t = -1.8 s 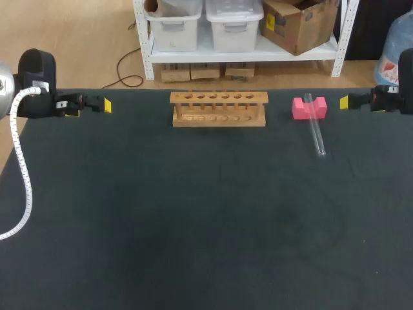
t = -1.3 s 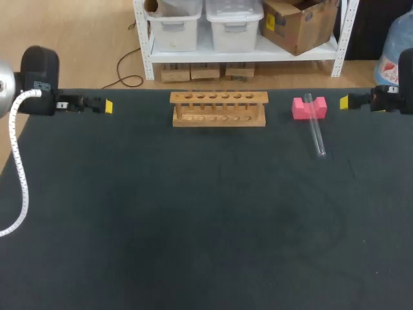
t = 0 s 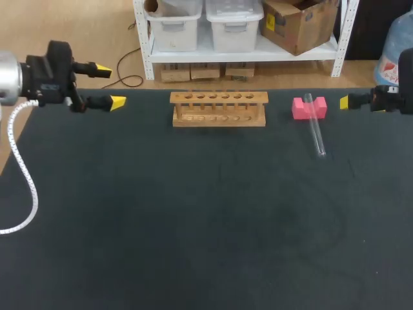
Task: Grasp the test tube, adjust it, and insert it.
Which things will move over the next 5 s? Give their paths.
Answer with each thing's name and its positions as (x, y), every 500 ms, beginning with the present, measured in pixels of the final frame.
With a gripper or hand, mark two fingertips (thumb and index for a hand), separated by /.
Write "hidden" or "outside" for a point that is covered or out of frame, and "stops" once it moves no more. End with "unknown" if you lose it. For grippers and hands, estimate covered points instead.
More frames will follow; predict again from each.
robot's left gripper: (111, 74)/(123, 99) (121, 76)/(131, 100) (130, 77)/(140, 100) stops
robot's right gripper: (342, 105)/(371, 107) (342, 105)/(371, 107) (342, 105)/(371, 107) (342, 105)/(371, 107) (342, 105)/(371, 107) (342, 105)/(371, 107) (342, 105)/(371, 107) (344, 105)/(374, 101) (328, 110)/(360, 104) (316, 121)/(350, 113) (309, 121)/(346, 115)

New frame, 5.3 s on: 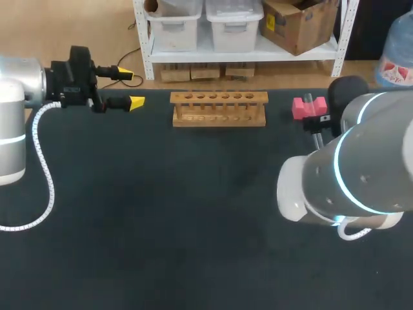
clear glass test tube: (315, 125) (315, 125) (315, 125) (315, 125) (315, 125) (315, 125) (315, 125) (319, 125) (323, 125) (320, 120) (295, 112)
robot's right gripper: (309, 121)/(347, 115) (309, 121)/(347, 115) (301, 120)/(337, 113) (304, 129)/(338, 119) (301, 131)/(334, 122) (300, 131)/(330, 123) (303, 134)/(328, 128) (312, 132)/(324, 130) (319, 131)/(326, 130) (317, 124)/(324, 123) (292, 119)/(300, 118)

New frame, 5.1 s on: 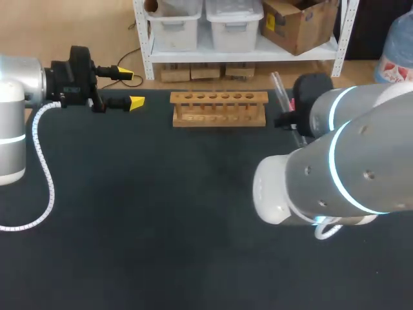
clear glass test tube: (289, 110) (264, 105) (250, 103) (244, 102) (242, 102) (239, 102) (239, 105) (238, 107) (240, 107) (245, 102) (251, 98)
hand on the left: outside outside outside outside outside (400, 3)/(394, 5) (356, 7)/(350, 11) (349, 11)/(344, 18) (343, 9)/(338, 14) (346, 17)/(342, 24) (284, 25)/(284, 35)
robot's right gripper: (285, 117)/(293, 116) (260, 112)/(268, 110) (246, 111)/(254, 110) (240, 110)/(247, 109) (238, 109)/(246, 108) (237, 112)/(245, 110) (237, 115)/(244, 113) (236, 118)/(244, 117) (237, 119)/(245, 118) (242, 112)/(249, 111) (248, 108)/(256, 108)

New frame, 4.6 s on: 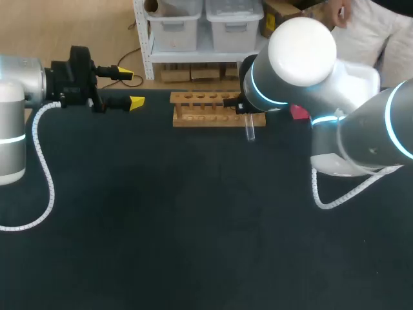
clear glass test tube: (246, 100) (252, 98) (256, 96) (257, 96) (258, 97) (258, 97) (256, 99) (250, 102) (243, 103) (241, 103) (240, 104)
hand on the left: (347, 19)/(343, 27) (268, 26)/(270, 37) (248, 92)/(247, 116) (257, 89)/(257, 118) (255, 81)/(253, 105) (253, 73)/(250, 92) (291, 48)/(286, 64) (365, 27)/(358, 39) outside outside outside
hand on the right: outside outside (379, 34)/(383, 41) (382, 30)/(378, 38) (383, 29)/(380, 37) (384, 29)/(382, 36) (389, 29)/(390, 36) (396, 30)/(398, 36) outside outside outside
robot's right gripper: (243, 111)/(251, 110) (249, 109)/(257, 108) (252, 106)/(261, 105) (254, 105)/(262, 104) (254, 105)/(262, 105) (254, 105)/(262, 105) (254, 106)/(262, 105) (246, 111)/(254, 110) (240, 111)/(248, 111) (237, 112)/(245, 111) (237, 115)/(244, 114)

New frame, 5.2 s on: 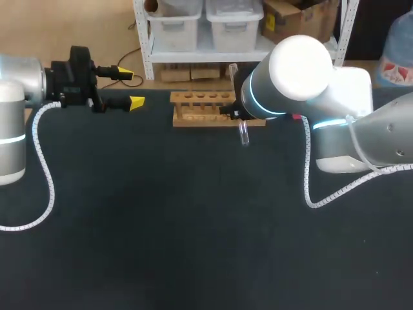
clear glass test tube: (239, 105) (241, 107) (247, 102) (261, 101) (263, 101) (263, 101) (263, 101) (264, 101) (264, 101) (263, 103) (261, 104)
hand on the left: outside outside outside outside outside outside outside outside (265, 90)/(275, 129) (265, 88)/(263, 139) (307, 47)/(295, 67)
robot's right gripper: (236, 116)/(244, 115) (238, 118)/(245, 117) (245, 113)/(252, 113) (258, 112)/(266, 112) stops

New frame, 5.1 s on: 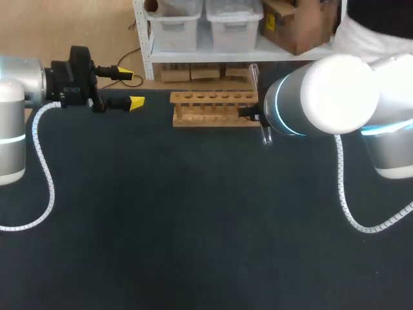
clear glass test tube: (261, 104) (251, 104) (242, 103) (242, 103) (241, 102) (243, 98) (249, 92) (255, 87) (257, 83) (258, 80) (261, 74)
hand on the left: (318, 37)/(303, 49) (354, 38)/(343, 49) (391, 39)/(383, 49) (385, 36)/(378, 46) (380, 34)/(373, 43) (388, 33)/(381, 42) (401, 33)/(394, 42) outside outside outside outside
robot's right gripper: (257, 114)/(265, 113) (245, 110)/(253, 109) (239, 112)/(247, 111) (239, 110)/(247, 110) (239, 113)/(246, 112) (237, 112)/(245, 112) (245, 101)/(254, 101) (253, 101)/(261, 101) (254, 102)/(263, 102) (254, 91)/(263, 92) (255, 80)/(264, 81)

